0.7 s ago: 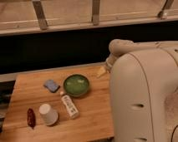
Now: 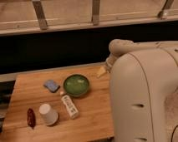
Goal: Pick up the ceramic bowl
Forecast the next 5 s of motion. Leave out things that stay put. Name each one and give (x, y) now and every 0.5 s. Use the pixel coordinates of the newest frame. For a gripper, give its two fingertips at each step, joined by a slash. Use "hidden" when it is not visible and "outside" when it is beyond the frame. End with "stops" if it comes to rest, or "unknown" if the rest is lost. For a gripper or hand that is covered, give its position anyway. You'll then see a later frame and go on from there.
robot's right gripper: (98, 78)/(113, 74) (98, 78)/(113, 74) (98, 78)/(113, 74) (97, 78)/(112, 73) (88, 76)/(102, 70) (84, 77)/(97, 70) (83, 79)/(96, 72) (82, 82)/(94, 77) (78, 86)/(91, 81) (80, 87)/(87, 84) (84, 85)/(85, 84)

